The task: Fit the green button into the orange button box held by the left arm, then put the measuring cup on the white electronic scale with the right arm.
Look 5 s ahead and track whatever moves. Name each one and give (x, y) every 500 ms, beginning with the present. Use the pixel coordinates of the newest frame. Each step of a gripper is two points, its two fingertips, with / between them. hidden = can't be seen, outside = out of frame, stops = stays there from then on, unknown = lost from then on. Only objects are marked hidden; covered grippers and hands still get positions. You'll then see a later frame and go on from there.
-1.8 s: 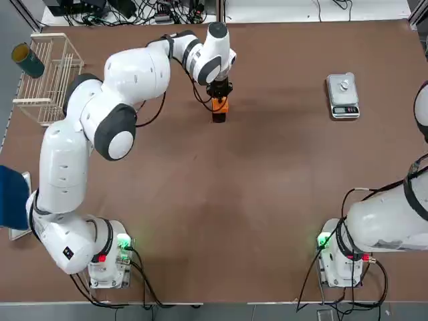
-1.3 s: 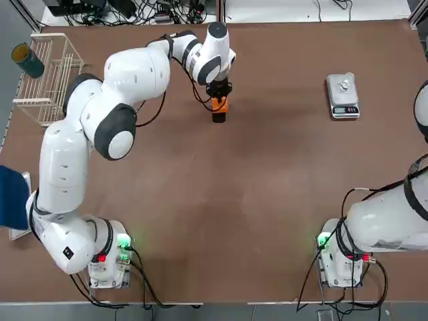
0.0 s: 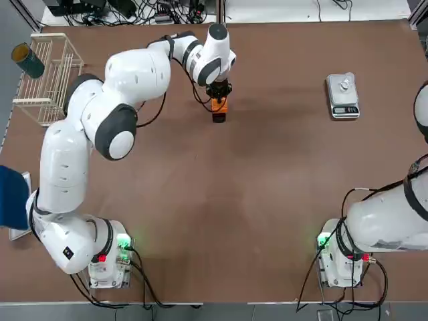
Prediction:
left gripper: (217, 102)/(221, 102) (217, 101)/(221, 101) (217, 100)/(221, 100) (217, 99)/(221, 99) (217, 99)/(221, 99) (218, 98)/(221, 98) (218, 96)/(221, 96) (218, 94)/(221, 94) (192, 53)/(195, 52) (154, 27)/(157, 26) outside

